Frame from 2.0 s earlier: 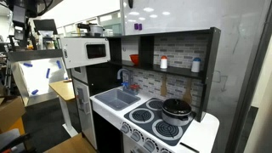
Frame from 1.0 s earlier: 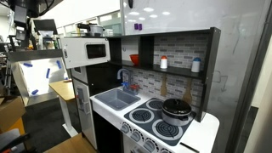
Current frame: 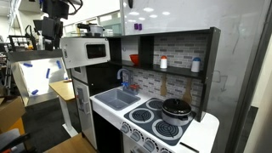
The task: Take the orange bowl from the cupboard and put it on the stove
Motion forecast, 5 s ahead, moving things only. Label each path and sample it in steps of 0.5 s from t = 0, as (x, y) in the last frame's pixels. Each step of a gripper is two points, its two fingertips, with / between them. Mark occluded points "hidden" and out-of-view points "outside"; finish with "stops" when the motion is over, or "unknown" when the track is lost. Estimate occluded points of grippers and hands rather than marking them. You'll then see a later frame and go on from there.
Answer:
gripper: (49, 50)/(55, 46) (56, 53)/(62, 48) (57, 54)/(62, 49) (68, 56)/(75, 48) (78, 56)/(86, 46) (83, 59)/(92, 49) (85, 62)/(95, 50) (89, 62)/(99, 49) (92, 60)/(99, 46) (101, 59)/(107, 44) (104, 59)/(109, 44)

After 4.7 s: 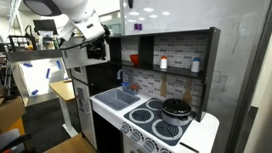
gripper: (104, 59)/(109, 44) (104, 59)/(109, 44) (104, 59)/(109, 44) (104, 59)/(109, 44) (104, 59)/(109, 45) (108, 58)/(114, 42) (109, 58)/(115, 42) (115, 59)/(121, 44) (123, 59)/(127, 45) (126, 61)/(130, 47) (128, 63)/(133, 49)

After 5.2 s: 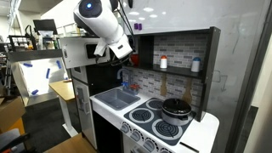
orange bowl: (136, 60) (136, 58) (135, 57) (133, 57) (127, 55) (119, 58) (114, 63) (110, 69) (112, 76) (122, 82) (129, 88)
gripper: (129, 64)/(133, 52) (131, 61)/(133, 56) (133, 60)/(133, 59) (129, 64)/(130, 63) (121, 62)/(122, 61) (111, 64)/(112, 63) (107, 71)/(107, 69) (106, 75)/(106, 74) (108, 81)/(108, 80) (122, 86)/(122, 85) (131, 92)/(131, 91)

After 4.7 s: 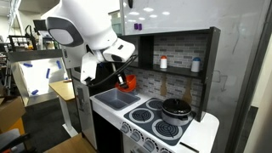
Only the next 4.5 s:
orange bowl: (126, 84) (130, 90) (135, 96) (137, 101) (138, 104) (140, 104) stops
gripper: (126, 87)/(126, 86) (134, 94)/(133, 93) (138, 98)/(137, 97) (139, 104)/(138, 103) (140, 107)/(140, 106) (140, 108)/(139, 104) (140, 111)/(137, 100) (133, 101)/(130, 88) (118, 94)/(112, 83) (103, 90)/(92, 80)

